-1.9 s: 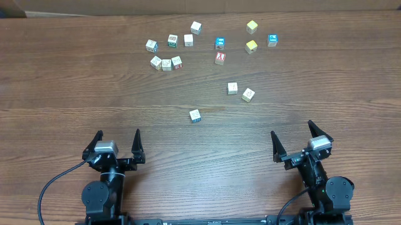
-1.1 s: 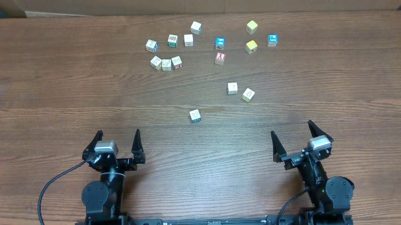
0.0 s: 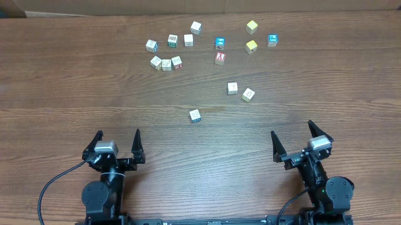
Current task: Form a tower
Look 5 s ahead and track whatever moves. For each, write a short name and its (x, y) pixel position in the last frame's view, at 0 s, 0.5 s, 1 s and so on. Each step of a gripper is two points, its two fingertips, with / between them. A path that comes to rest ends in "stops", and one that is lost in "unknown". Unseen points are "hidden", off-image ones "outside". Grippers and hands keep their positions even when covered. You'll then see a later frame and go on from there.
robot's left gripper: (102, 133)/(135, 131) (102, 133)/(135, 131) (102, 133)/(135, 131) (102, 133)/(135, 131) (102, 133)/(135, 131) (99, 133)/(132, 130) (88, 120)/(131, 126) (72, 68)/(122, 81) (97, 50)/(133, 51) (121, 59)/(135, 55) (138, 80)/(138, 80)

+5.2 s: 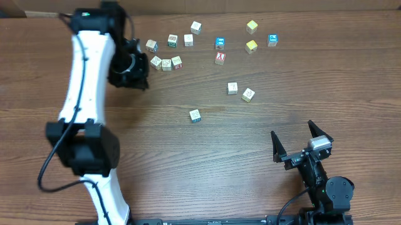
white block with blue side: (195, 116) (195, 116) (195, 116) (196, 116) (196, 116) (196, 114) (172, 96) (115, 91) (123, 119) stops
robot's left gripper: (147, 88)/(148, 88) (180, 113)/(183, 113) (186, 118)/(201, 121) (191, 115)/(201, 116) (190, 112)/(201, 113) (194, 109)/(199, 110) (163, 86)/(170, 86) (109, 88)/(117, 86) (107, 104)/(126, 100) (117, 119)/(134, 115) (120, 121)/(132, 118)

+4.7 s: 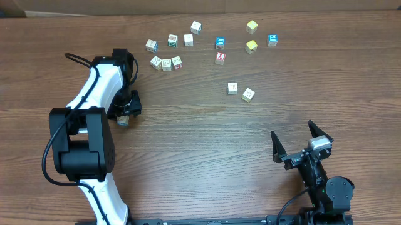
white block with blue side: (123, 119) (127, 119) (129, 115) (131, 110) (132, 107) (136, 110) (144, 119) hidden hidden hidden (162, 161)
robot's left gripper: (118, 119)/(133, 116) (122, 116)/(130, 114) (122, 114)/(133, 111) (127, 111)/(134, 110) (128, 108)/(135, 107) (128, 107)/(135, 106) (139, 118)/(144, 118) (149, 137)/(154, 137) (149, 160)/(154, 158) (158, 162)/(163, 161) (157, 161)/(168, 160)

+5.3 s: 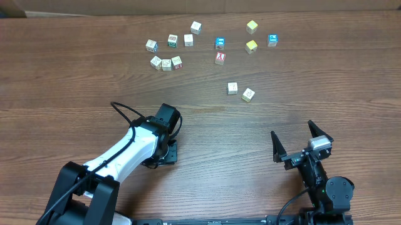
robot's left gripper: (157, 161)/(168, 160) (159, 160)/(167, 160) (157, 160)/(169, 160) (159, 161)/(167, 161) (155, 162)/(168, 161) (155, 162)/(168, 161) (149, 163)/(172, 161) (138, 112)/(166, 104) (114, 107)/(142, 92) stops
robot's right gripper: (274, 131)/(307, 121) (274, 131)/(307, 121) (274, 131)/(307, 121) (274, 131)/(307, 121) (274, 131)/(307, 121) (274, 131)/(307, 121) (274, 131)/(307, 121) (275, 131)/(308, 121) (276, 129)/(309, 118) (290, 88)/(326, 81) (268, 70)/(286, 71)

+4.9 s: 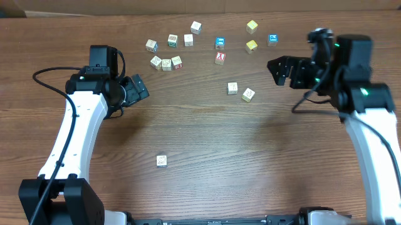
robot's left gripper: (115, 107)/(142, 92) (115, 107)/(142, 92) (115, 107)/(142, 92) (115, 107)/(142, 92) (115, 107)/(142, 92) (115, 108)/(142, 92) (115, 107)/(142, 92) (113, 104)/(140, 88) (102, 105)/(128, 88) stops
robot's right gripper: (270, 65)/(298, 65) (248, 81)/(265, 86) (247, 86)/(261, 92) (247, 94)/(256, 99) (249, 97)/(255, 99) (218, 98)/(224, 99) (170, 133)/(177, 132) (160, 141)/(166, 140) (158, 153)/(164, 150) (166, 160)/(169, 154) (162, 167)/(162, 161)

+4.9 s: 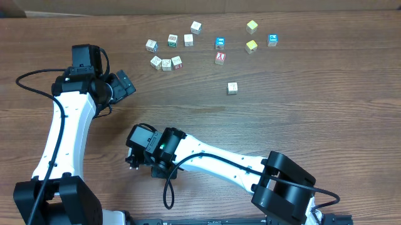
robot's right gripper: (163, 168)/(164, 161) (161, 157)/(161, 151) (160, 161)/(160, 154) (160, 165)/(160, 152) (144, 164)/(145, 147) (136, 178)/(136, 160) (139, 177)/(138, 165) (140, 174)/(139, 168) (145, 166)/(144, 160) (157, 160)/(157, 152) (159, 163)/(159, 155)

